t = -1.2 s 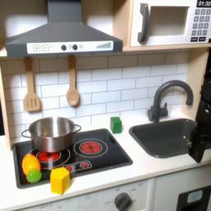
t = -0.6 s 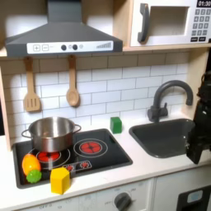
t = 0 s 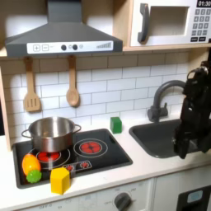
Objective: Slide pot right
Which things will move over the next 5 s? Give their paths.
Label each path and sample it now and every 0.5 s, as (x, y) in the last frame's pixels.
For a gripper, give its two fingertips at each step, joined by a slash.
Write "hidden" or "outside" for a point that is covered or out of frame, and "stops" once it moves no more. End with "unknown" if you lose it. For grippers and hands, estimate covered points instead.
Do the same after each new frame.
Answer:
gripper: (180, 154)/(199, 149) (164, 145)/(182, 140) (144, 136)/(161, 132) (125, 129)/(141, 126) (106, 127)/(122, 124) (89, 126)/(104, 123) (75, 126)/(90, 122) (63, 126)/(79, 122) (57, 129)/(72, 126) (52, 127)/(67, 125) (49, 128)/(65, 125)

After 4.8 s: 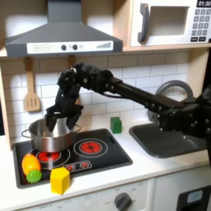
silver metal pot: (52, 135) (52, 135) (52, 135) (52, 135) (53, 135) (56, 135) (64, 136) (71, 135) (78, 135) (85, 134) (92, 134)
gripper: (50, 128)/(66, 125) (48, 126)/(64, 124) (50, 128)/(65, 125) (49, 130)/(65, 128) (49, 133)/(65, 131) (51, 135)/(67, 132) (60, 136)/(75, 133) (67, 135)/(83, 133) (75, 134)/(90, 131) (85, 132)/(100, 129) (92, 130)/(107, 128)

